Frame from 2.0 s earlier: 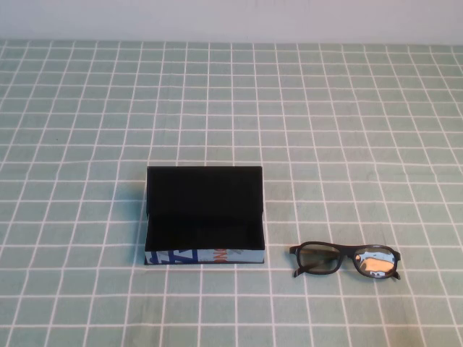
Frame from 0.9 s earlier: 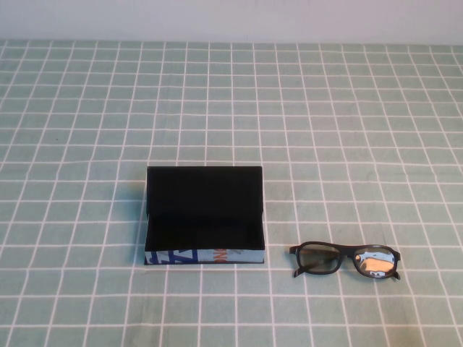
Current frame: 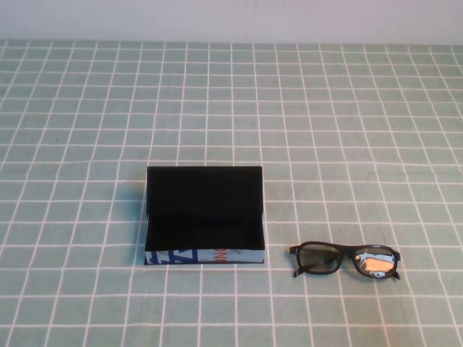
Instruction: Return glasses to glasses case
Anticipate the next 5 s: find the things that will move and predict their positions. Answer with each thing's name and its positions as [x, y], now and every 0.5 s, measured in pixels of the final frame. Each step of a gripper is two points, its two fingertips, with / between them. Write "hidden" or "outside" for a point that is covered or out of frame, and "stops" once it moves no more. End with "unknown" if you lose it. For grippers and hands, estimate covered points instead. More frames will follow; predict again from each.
black sunglasses: [346, 260] [346, 260] [346, 260] [346, 260] [346, 260] [346, 260] [346, 261] [336, 246] [310, 210] [245, 181] [211, 223]
robot's right gripper: outside outside outside outside outside [361, 196]/[361, 196] [342, 255]/[346, 233] [344, 269]/[348, 250] [335, 242]/[336, 240] [240, 177]/[240, 174] [208, 217]/[208, 214]

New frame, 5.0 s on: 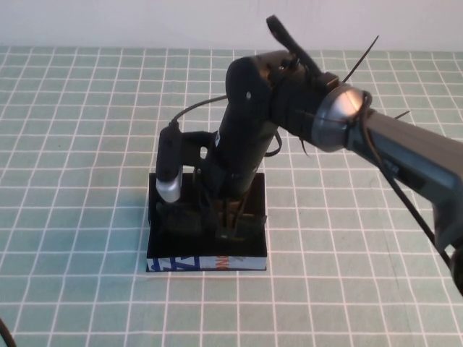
black sunglasses: [211, 223] [208, 241] [208, 243] [208, 238] [208, 238] [208, 240] [207, 241] [205, 236] hidden hidden hidden
black and blue glasses case: [207, 222] [207, 222] [207, 223] [206, 218] [206, 218] [206, 221] [205, 224] [202, 233] stops
robot's left gripper: outside outside [14, 257]/[14, 257] [106, 268]/[107, 268] [184, 275]/[185, 275] [197, 263]/[197, 263] [194, 264]/[194, 264] [193, 262]/[193, 262] [202, 271]/[202, 271] [179, 238]/[179, 238] [57, 165]/[57, 165]
robot's right gripper: [208, 217]/[208, 214] [206, 231]/[207, 217] [225, 156]/[226, 155] [205, 129]/[205, 129] [218, 140]/[218, 140] [223, 150]/[223, 150] [209, 177]/[209, 177] [195, 202]/[195, 202] [193, 221]/[193, 221] [222, 44]/[222, 44] outside

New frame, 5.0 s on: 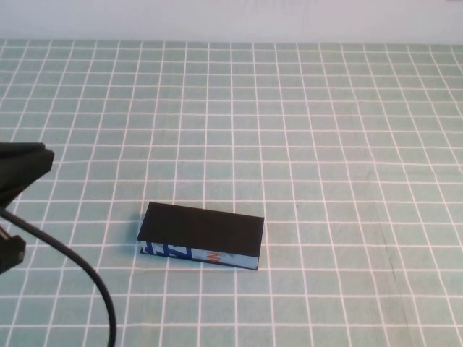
robot's left gripper: [57, 165]/[57, 165] [51, 132]/[52, 132] [52, 129]/[52, 129] [50, 127]/[50, 127] [39, 115]/[39, 115] outside outside outside stops

